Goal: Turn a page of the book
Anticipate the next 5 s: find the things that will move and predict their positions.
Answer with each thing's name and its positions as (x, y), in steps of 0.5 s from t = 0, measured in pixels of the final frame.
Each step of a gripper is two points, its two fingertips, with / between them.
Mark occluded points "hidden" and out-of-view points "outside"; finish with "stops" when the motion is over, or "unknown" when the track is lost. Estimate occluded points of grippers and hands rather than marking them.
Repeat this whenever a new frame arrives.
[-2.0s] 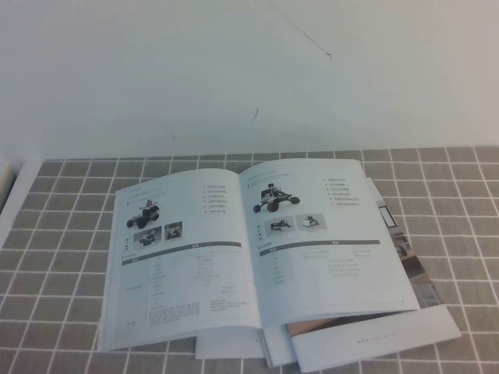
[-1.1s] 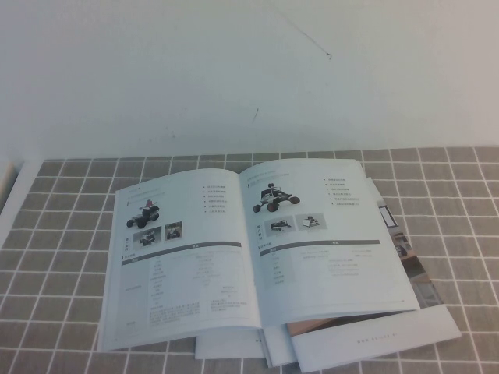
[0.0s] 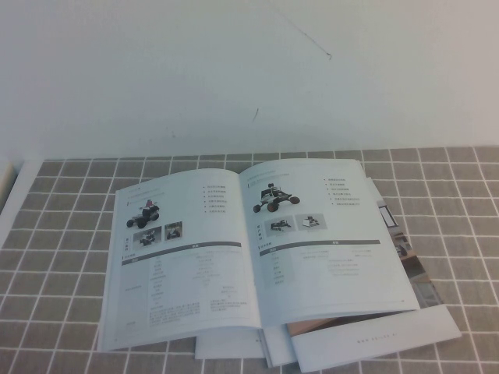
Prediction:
robot's left gripper: outside outside outside outside outside (127, 246)/(127, 246) (153, 249)/(153, 249) (184, 271)/(184, 271) stops
robot's right gripper: outside outside outside outside outside (471, 219)/(471, 219) (368, 218)/(368, 218) (357, 235)/(372, 227) (364, 234)/(382, 228) (361, 245)/(378, 242) (348, 218)/(364, 216)

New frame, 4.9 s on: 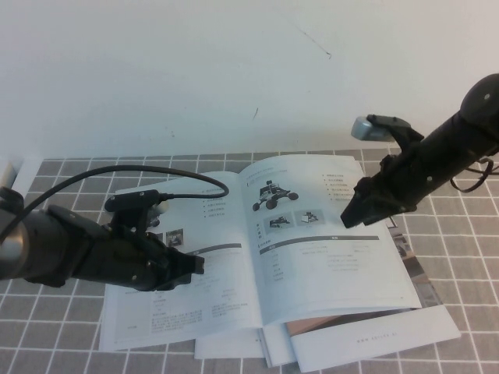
printed book page: (320, 236) (317, 234) (307, 228) (313, 232) (319, 237) (321, 238) (313, 231) (308, 220) (306, 213) (308, 208) (311, 204)
robot's left gripper: (187, 273)/(187, 273) (191, 279)/(191, 279) (192, 278)/(192, 278) (193, 279)/(193, 279) (195, 241)/(195, 241) (188, 270)/(188, 270) stops
robot's right gripper: (345, 223)/(361, 221) (364, 245)/(382, 242) (331, 232)/(345, 232) (326, 215)/(339, 215) (348, 212)/(363, 209) (371, 235)/(389, 232) (355, 230)/(372, 229) (349, 220)/(366, 219) (331, 192)/(345, 194) (303, 160)/(314, 167) (294, 156)/(305, 163)

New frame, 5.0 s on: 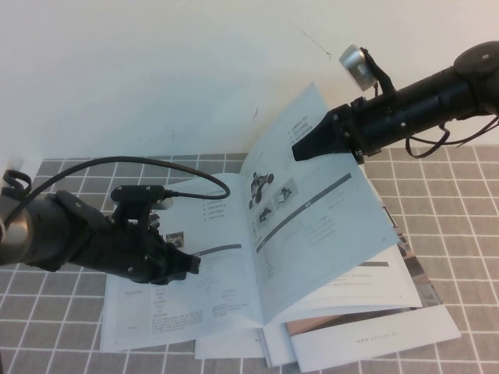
printed book page: (311, 204) (291, 204) (271, 204) (260, 204) (260, 204) (259, 204) (258, 203) (255, 202) (249, 201) (242, 200) (240, 200)
robot's left gripper: (188, 271)/(188, 271) (189, 272)/(189, 272) (190, 271)/(190, 271) (205, 244)/(205, 244) (284, 314)/(284, 314) (344, 280)/(344, 280) (322, 249)/(322, 249) (310, 255)/(310, 255) (309, 260)/(309, 260) (300, 264)/(300, 264) (298, 264)/(298, 264)
robot's right gripper: (294, 156)/(305, 163) (246, 172)/(257, 178) (229, 156)/(239, 163) (228, 153)/(238, 160) (228, 153)/(238, 160) (228, 153)/(238, 160) (228, 153)/(238, 160) (229, 154)/(239, 161) (222, 101)/(231, 107) (319, 168)/(326, 165) (328, 230)/(328, 230)

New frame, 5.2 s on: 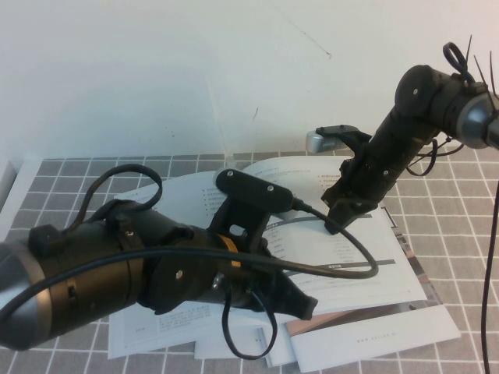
printed book page: (241, 200) (241, 203) (219, 213) (194, 238) (187, 261) stops
robot's left gripper: (284, 278)/(284, 278) (231, 300)/(231, 300) (256, 359)/(256, 359) (286, 292)/(286, 292) (185, 246)/(185, 246) (196, 277)/(196, 277) (180, 210)/(180, 210) (62, 143)/(62, 143) (2, 258)/(2, 258) (31, 285)/(31, 285) (33, 286)/(33, 286)
robot's right gripper: (330, 230)/(330, 230) (339, 232)/(339, 232) (340, 232)/(340, 232) (340, 232)/(340, 232) (343, 232)/(343, 232) (343, 233)/(344, 233) (356, 191)/(356, 191) (445, 28)/(445, 28) outside outside outside

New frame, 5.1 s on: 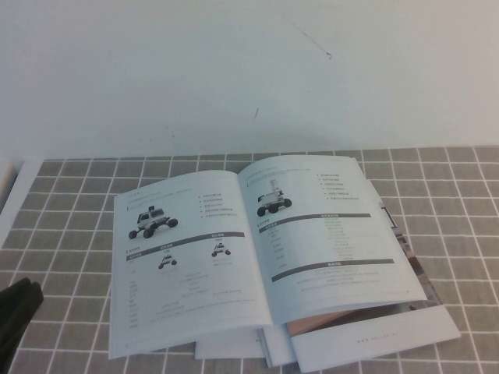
robot's left gripper: (33, 286)/(33, 286) (33, 287)/(33, 287) (0, 320)/(0, 320) outside outside outside stops

